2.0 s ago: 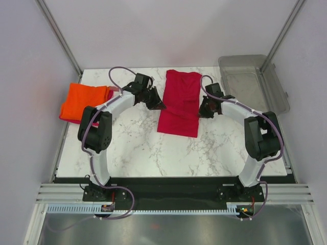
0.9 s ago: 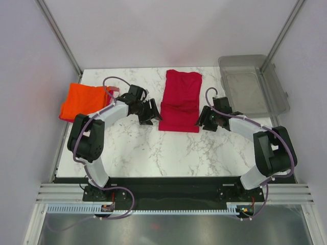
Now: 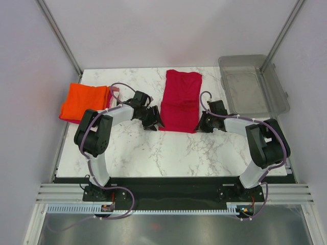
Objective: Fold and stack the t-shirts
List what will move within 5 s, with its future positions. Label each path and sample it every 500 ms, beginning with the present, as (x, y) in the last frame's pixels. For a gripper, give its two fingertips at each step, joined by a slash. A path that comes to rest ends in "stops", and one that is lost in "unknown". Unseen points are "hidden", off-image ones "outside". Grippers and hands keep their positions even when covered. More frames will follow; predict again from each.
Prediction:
crimson t-shirt: (181, 102) (181, 102) (181, 101) (178, 104) (176, 120) (175, 123) (175, 117) (173, 113) stops
robot's left gripper: (157, 130)/(164, 127) (159, 130)/(165, 127) (162, 130)/(162, 130) (161, 112)/(161, 112) (160, 151)/(160, 151) (160, 151)/(160, 151) (157, 117)/(157, 117) (148, 103)/(158, 94) (139, 109)/(151, 103) (116, 111)/(126, 111) (113, 112)/(114, 112)
robot's right gripper: (195, 130)/(195, 130) (195, 130)/(195, 130) (195, 130)/(195, 130) (196, 109)/(196, 109) (201, 145)/(201, 145) (203, 140)/(203, 140) (196, 109)/(196, 109) (185, 92)/(197, 97) (187, 100)/(198, 104) (186, 100)/(196, 104) (186, 101)/(195, 104)

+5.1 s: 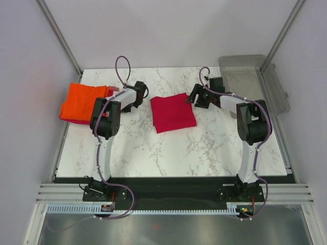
stack of folded shirts with an orange one: (90, 104) (118, 105) (120, 106) stops
robot's left gripper: (115, 112)/(115, 112) (141, 111)/(143, 111) (138, 101)/(150, 101) (143, 107)/(158, 106) (147, 108)/(161, 106) (151, 111)/(162, 109) (153, 109)/(163, 106) (153, 108)/(163, 105) (155, 104)/(162, 102) (158, 104)/(161, 103) (159, 104)/(159, 104)
robot's right gripper: (186, 102)/(195, 105) (188, 102)/(197, 106) (188, 101)/(198, 105) (184, 99)/(193, 103) (188, 100)/(188, 100) (191, 101)/(197, 102) (190, 100)/(197, 102) (193, 103)/(194, 103) (193, 103)/(193, 103) (192, 103)/(192, 103) (190, 103)/(190, 103)

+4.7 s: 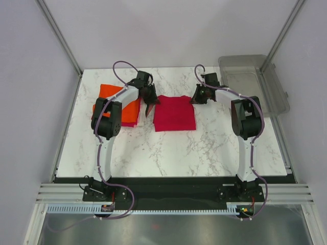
crimson t-shirt: (174, 113) (173, 118) (171, 116) (167, 113) (154, 111) (131, 108) (108, 104) (114, 103) (117, 100) stops
robot's left gripper: (159, 104)/(159, 104) (157, 106)/(157, 106) (155, 103)/(155, 103) (152, 101)/(152, 101) (137, 102)/(137, 102) (109, 97)/(109, 97) (93, 88)/(93, 88) (100, 83)/(100, 83) (98, 85)/(109, 77) (86, 74)/(100, 65) (132, 86)/(145, 83)
robot's right gripper: (191, 103)/(191, 103) (188, 102)/(188, 102) (188, 100)/(188, 100) (184, 99)/(184, 99) (171, 99)/(171, 99) (140, 93)/(140, 93) (126, 93)/(126, 93) (132, 89)/(132, 89) (139, 85)/(151, 89) (173, 69)/(186, 70) (186, 107)/(199, 108)

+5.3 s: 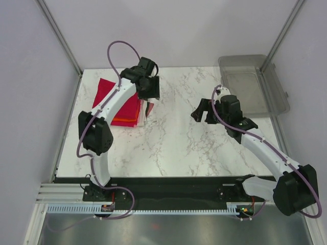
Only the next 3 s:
crimson t-shirt: (117, 100) (117, 100) (114, 100) (95, 102) (90, 103) stops
stack of folded shirts with an orange one: (121, 106) (121, 106) (118, 106) (99, 107) (95, 107) stops
robot's left gripper: (148, 100)/(159, 99) (152, 111)/(160, 111) (146, 112)/(154, 112) (125, 110)/(132, 107) (135, 113)/(149, 111) (124, 136)/(139, 134) (124, 133)/(138, 131)
robot's right gripper: (192, 114)/(206, 115) (197, 116)/(211, 117) (198, 118)/(212, 119) (198, 118)/(213, 119) (200, 120)/(215, 121) (214, 129)/(230, 132) (217, 128)/(232, 131)

